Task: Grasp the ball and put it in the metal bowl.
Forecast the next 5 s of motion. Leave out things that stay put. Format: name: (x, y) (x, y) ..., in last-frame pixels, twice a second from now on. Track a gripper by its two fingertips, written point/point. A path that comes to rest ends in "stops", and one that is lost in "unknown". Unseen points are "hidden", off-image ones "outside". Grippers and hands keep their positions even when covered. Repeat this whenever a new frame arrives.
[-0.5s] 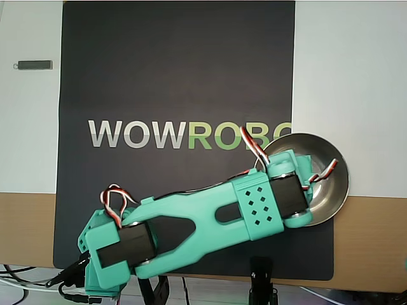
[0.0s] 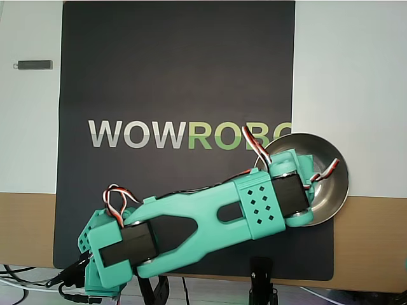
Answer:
teal gripper: (284, 188)/(301, 186) (284, 187)/(302, 186) (284, 187)/(303, 185) (284, 187)/(307, 185) (276, 173)/(297, 170) (262, 147)/(279, 144) (180, 108)/(190, 100) (121, 95)/(125, 85) (103, 96)/(105, 86) (104, 98)/(105, 87) (106, 100)/(106, 90)

